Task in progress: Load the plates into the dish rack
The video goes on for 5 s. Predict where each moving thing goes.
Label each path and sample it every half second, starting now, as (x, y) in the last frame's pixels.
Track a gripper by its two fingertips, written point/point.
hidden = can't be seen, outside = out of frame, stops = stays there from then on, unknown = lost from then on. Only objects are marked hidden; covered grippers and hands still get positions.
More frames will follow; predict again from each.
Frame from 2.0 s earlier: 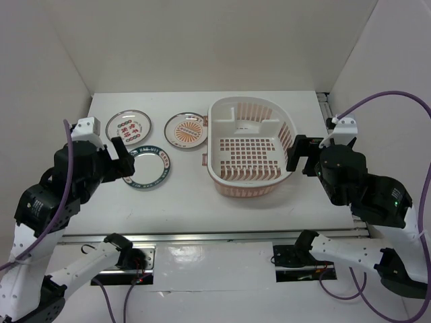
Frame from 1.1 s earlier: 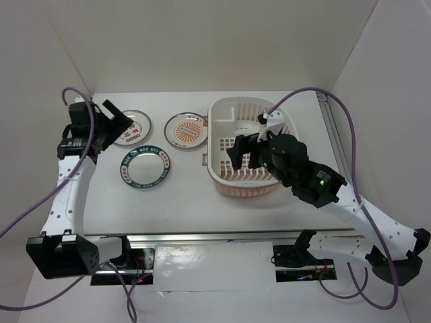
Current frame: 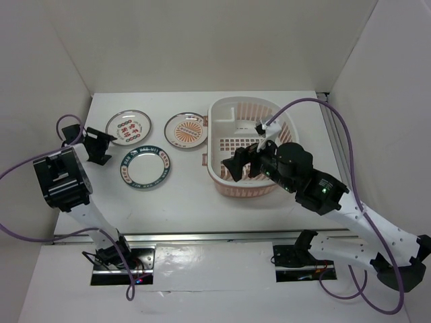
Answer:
white plate with red characters: (129, 127) (129, 127) (130, 123) (130, 88) (166, 117) (184, 122) (224, 119) hidden (233, 157) hidden hidden
robot's left gripper: (110, 156)/(115, 139) (115, 143)/(117, 137) (116, 138)/(117, 137) (109, 102)/(109, 101) (145, 126)/(146, 126) (146, 127)/(156, 126) (141, 156)/(157, 149) (134, 158)/(151, 151) stops
robot's right gripper: (224, 160)/(246, 148) (221, 161)/(243, 148) (220, 160)/(242, 149) (208, 137)/(230, 126) (194, 117)/(212, 106) (200, 116)/(200, 116) (250, 119)/(250, 119) (260, 144)/(261, 144) (260, 153)/(260, 153) (254, 158)/(254, 158) (252, 159)/(252, 159)

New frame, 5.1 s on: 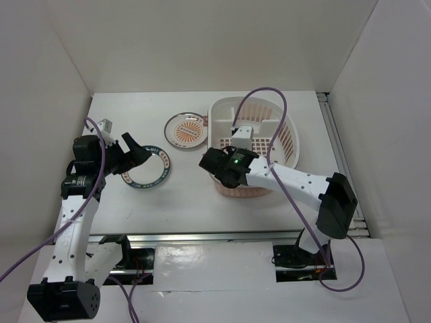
plate with orange sunburst: (186, 131) (186, 131) (186, 131) (186, 131) (186, 131) (186, 131) (186, 130) (186, 126) (159, 112) (160, 111) (186, 118)
robot's left gripper: (132, 160)/(150, 152) (132, 161)/(150, 153) (139, 162)/(155, 153) (132, 153)/(145, 139) (140, 119)/(151, 107) (157, 129)/(166, 121) (167, 131)/(171, 127) (170, 128)/(170, 128) (119, 98)/(119, 98) (135, 114)/(135, 114) (150, 118)/(150, 118)
robot's right gripper: (248, 160)/(252, 160) (238, 165)/(254, 166) (223, 157)/(250, 158) (222, 160)/(252, 154) (215, 174)/(242, 161) (211, 177)/(237, 163) (210, 178)/(237, 163) (210, 179)/(236, 164) (204, 159)/(231, 147) (200, 97)/(217, 91) (192, 109)/(194, 108)

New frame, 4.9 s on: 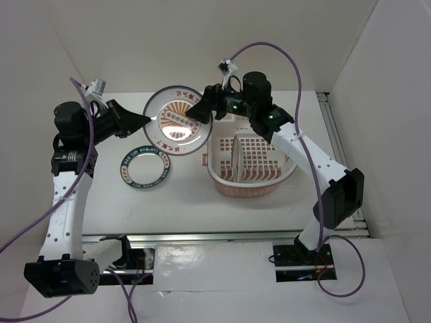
plate with orange sunburst: (178, 120) (218, 110) (275, 109) (277, 137) (264, 155) (258, 159) (254, 160) (250, 160) stops
robot's left gripper: (149, 117)/(149, 117) (146, 124)/(159, 119) (140, 146)/(157, 141) (138, 149)/(156, 144) (138, 149)/(155, 144) (138, 149)/(156, 144) (138, 149)/(156, 145) (137, 149)/(155, 145) (134, 158)/(152, 149) (136, 204)/(147, 186) (136, 197)/(143, 179)
robot's right gripper: (187, 112)/(200, 105) (209, 110)/(210, 110) (299, 98)/(301, 98) (287, 133)/(288, 133) (273, 144)/(274, 144) (269, 150)/(270, 150) (265, 152)/(267, 152) (253, 155)/(270, 154) (255, 132)/(283, 133) (260, 132)/(291, 131) (256, 141)/(285, 137)

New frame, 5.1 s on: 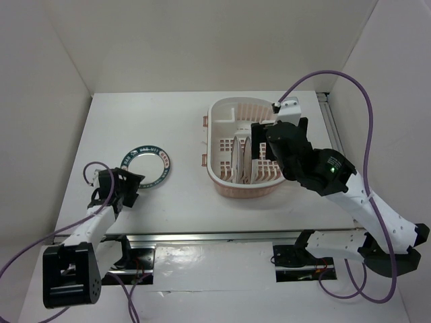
plate with green rim: (145, 167) (146, 166) (145, 157) (138, 134) (162, 133) (198, 121) (251, 111) (282, 138) (273, 152) (270, 157) (268, 159)
robot's left gripper: (136, 194)/(142, 177) (136, 187)/(136, 185) (135, 179)/(136, 177) (119, 149)/(120, 148) (137, 146)/(138, 145) (140, 146)/(147, 140) (133, 152)/(147, 144) (134, 157)/(149, 150) stops
robot's right gripper: (256, 140)/(286, 137) (252, 141)/(282, 136) (249, 141)/(278, 136) (213, 136)/(237, 126) (192, 119)/(207, 108) (193, 120)/(193, 120) (296, 102)/(296, 102) (298, 135)/(298, 135) (288, 145)/(289, 145) (284, 148)/(284, 148) (281, 152)/(282, 152)

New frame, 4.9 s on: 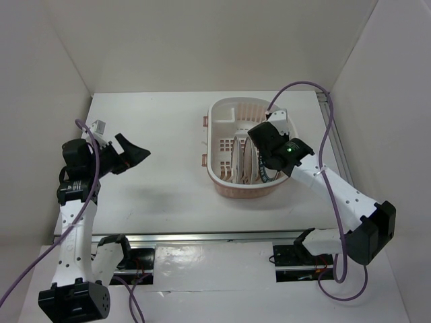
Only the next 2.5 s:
robot's left gripper: (134, 158)/(149, 151) (133, 158)/(148, 151) (133, 158)/(148, 151) (133, 159)/(148, 152) (130, 161)/(146, 153) (118, 161)/(137, 154)
robot's right gripper: (282, 151)/(283, 151) (279, 154)/(280, 154) (271, 155)/(286, 153) (266, 148)/(293, 146) (275, 131)/(306, 133) (311, 154)/(343, 159)

